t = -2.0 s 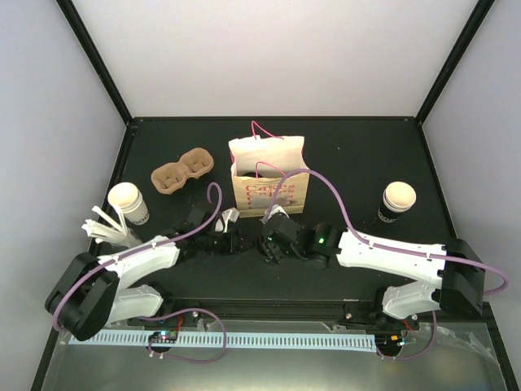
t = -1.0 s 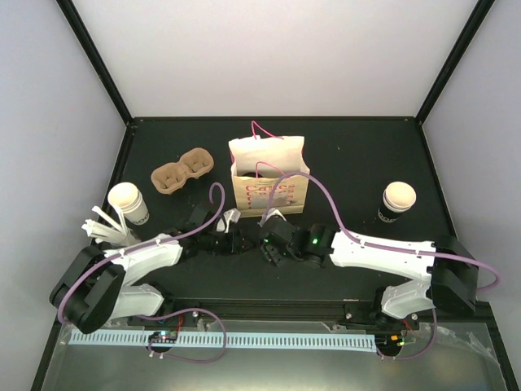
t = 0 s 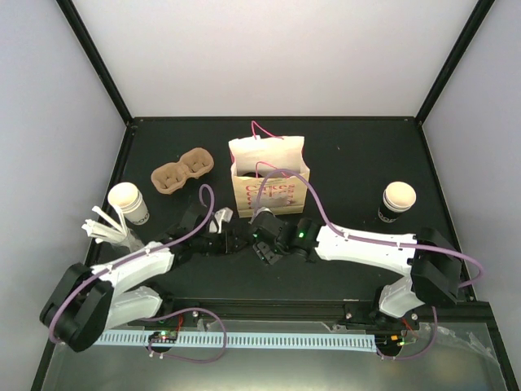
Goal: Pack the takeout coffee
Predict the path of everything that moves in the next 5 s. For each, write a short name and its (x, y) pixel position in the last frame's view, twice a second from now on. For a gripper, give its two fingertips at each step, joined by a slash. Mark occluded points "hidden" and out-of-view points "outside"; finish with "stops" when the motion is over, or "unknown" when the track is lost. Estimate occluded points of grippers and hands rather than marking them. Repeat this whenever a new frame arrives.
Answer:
left gripper: (248, 234)/(247, 247) (245, 230)/(245, 244) (247, 227)/(247, 242) (248, 227)/(248, 241) (248, 228)/(248, 242) (246, 229)/(246, 243) (247, 227)/(247, 242) (244, 226)/(244, 240) (240, 226)/(240, 241) stops

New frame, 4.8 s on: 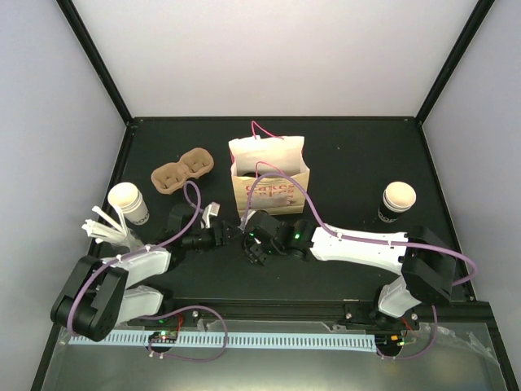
paper bag with pink handles: (269, 177) (269, 177) (269, 177) (269, 177) (269, 177) (269, 177) (269, 178) (269, 187) (269, 200) (270, 212) (271, 230)
coffee cup with black lid: (242, 234) (242, 234) (260, 221) (278, 208) (296, 195) hidden (274, 165) hidden hidden hidden hidden
coffee cup with black lid: (252, 181) (252, 181) (252, 181) (252, 181) (252, 181) (252, 181) (252, 181) (252, 191) (252, 205) (253, 218) hidden
left gripper: (237, 225)/(237, 240) (242, 223)/(242, 239) (236, 205)/(234, 221) (230, 186)/(226, 202) (224, 168)/(218, 184) (244, 140)/(238, 154) (258, 136)/(253, 145) (259, 151)/(254, 157) (256, 169)/(252, 175) (254, 188)/(251, 193) (256, 218)/(254, 223)
right gripper: (242, 226)/(239, 244) (242, 226)/(239, 244) (260, 213)/(256, 232) (279, 200)/(273, 220) (297, 187)/(290, 209) (292, 157)/(289, 178) (276, 159)/(275, 177) (274, 175)/(271, 193) (275, 193)/(271, 211) (276, 210)/(271, 228) (284, 223)/(274, 236)

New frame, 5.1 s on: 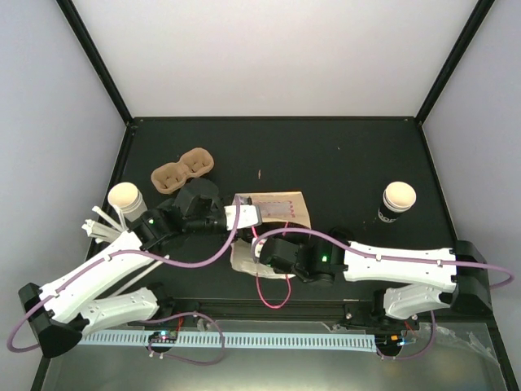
paper bag with pink handles: (271, 235) (274, 235) (275, 234) (277, 232) (279, 228) (280, 227) (280, 227) (279, 222) stops
left gripper: (257, 227)/(256, 232) (260, 231)/(258, 235) (261, 228)/(259, 233) (262, 222)/(260, 228) (264, 215)/(262, 223) (266, 209)/(263, 222) (268, 201)/(263, 217) (266, 176)/(261, 185) (265, 141)/(263, 150) (277, 156)/(273, 163) (287, 169)/(282, 174)
right gripper: (287, 226)/(275, 238) (290, 228)/(278, 239) (301, 223)/(282, 229) (305, 223)/(284, 226) (309, 220)/(287, 221) (311, 222)/(290, 220) (312, 223)/(291, 220) (314, 221)/(293, 218) stops

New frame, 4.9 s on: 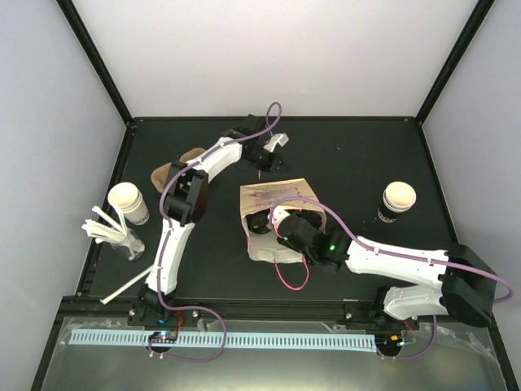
paper bag with pink handles: (281, 221) (280, 225) (280, 228) (281, 230) (278, 229) (273, 223) (272, 212) (270, 202) (269, 191) (268, 189) (270, 199)
coffee cup with black lid: (304, 219) hidden (301, 225) (302, 225) (299, 222) (294, 218) (288, 218) (283, 212) (282, 192) (277, 189) (278, 209)
coffee cup with black lid: (260, 221) (259, 224) (258, 227) (259, 229) (256, 227) (254, 224) (256, 221) (255, 214) (253, 198) (252, 199) (252, 213)
left gripper: (286, 166)/(281, 172) (292, 178)/(285, 182) (293, 187)/(286, 190) (292, 190)/(286, 194) (291, 193)/(284, 196) (286, 189)/(280, 193) (278, 176)/(273, 180) (266, 161)/(261, 166) (256, 144)/(252, 150) (241, 138)/(239, 147) (251, 151)/(248, 159)
right gripper: (315, 218)/(294, 216) (313, 222)/(292, 218) (312, 224)/(291, 221) (312, 224)/(291, 222) (310, 221)/(289, 219) (304, 217)/(283, 216) (299, 215)/(278, 218) (293, 208)/(272, 214) (291, 187)/(271, 192) (287, 184)/(267, 189) (289, 203)/(269, 208)

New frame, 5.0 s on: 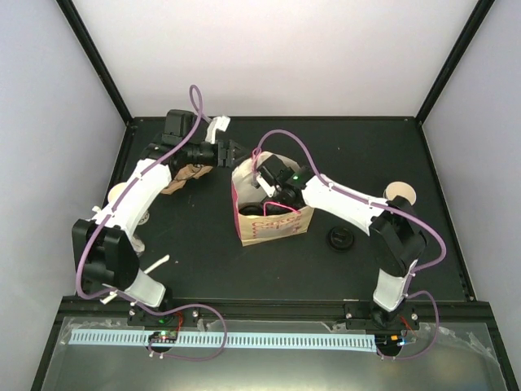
paper bag with pink handles: (270, 200) (273, 201) (275, 209) (277, 210) (279, 211) (275, 203) (270, 193) (262, 179) stops
coffee cup with black lid: (278, 209) (280, 212) hidden (288, 213) (289, 213) (284, 205) (277, 195) (270, 178) stops
coffee cup with black lid: (252, 213) (253, 216) hidden (259, 213) (259, 213) (256, 206) (251, 197) (244, 184) stops
left gripper: (251, 152)/(248, 160) (255, 173)/(250, 178) (247, 170)/(242, 176) (249, 172)/(243, 179) (251, 173)/(245, 181) (249, 168)/(242, 176) (245, 161)/(238, 169) (245, 152)/(238, 160) (211, 160)/(208, 176) (171, 189)/(165, 204) (142, 210)/(130, 220)
right gripper: (289, 204)/(269, 209) (291, 206)/(270, 211) (295, 209)/(275, 214) (298, 208)/(277, 214) (299, 207)/(278, 213) (289, 193)/(281, 204) (275, 174)/(283, 193) (285, 158)/(294, 181) (302, 172)/(309, 195) (308, 190)/(315, 212) (306, 200)/(314, 221)

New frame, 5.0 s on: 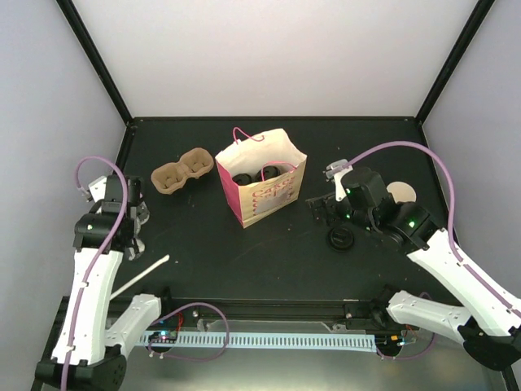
white wrapped straw: hidden (112, 238) (112, 238) (112, 238) (112, 238) (112, 236) (112, 234) (111, 226) (108, 209) (120, 175) (158, 137)
white wrapped straw: hidden (115, 231) (115, 231) (115, 231) (115, 231) (114, 230) (114, 229) (111, 222) (108, 210) (119, 181) (155, 149)
left gripper: (140, 210)/(129, 220) (122, 213)/(108, 218) (116, 216)/(103, 220) (113, 217)/(103, 220) (110, 218)/(103, 221) (106, 216)/(101, 219) (102, 213)/(98, 215) (98, 206)/(94, 209) (97, 198)/(93, 201) (104, 167)/(103, 175) (124, 129)/(126, 145)
right gripper: (306, 200)/(314, 222) (306, 203)/(315, 224) (304, 204)/(313, 226) (301, 206)/(312, 229) (300, 208)/(312, 230) (300, 209)/(312, 231) (299, 210)/(311, 232) (298, 211)/(310, 232) (297, 211)/(309, 233) (300, 209)/(311, 230) (306, 203)/(315, 224)

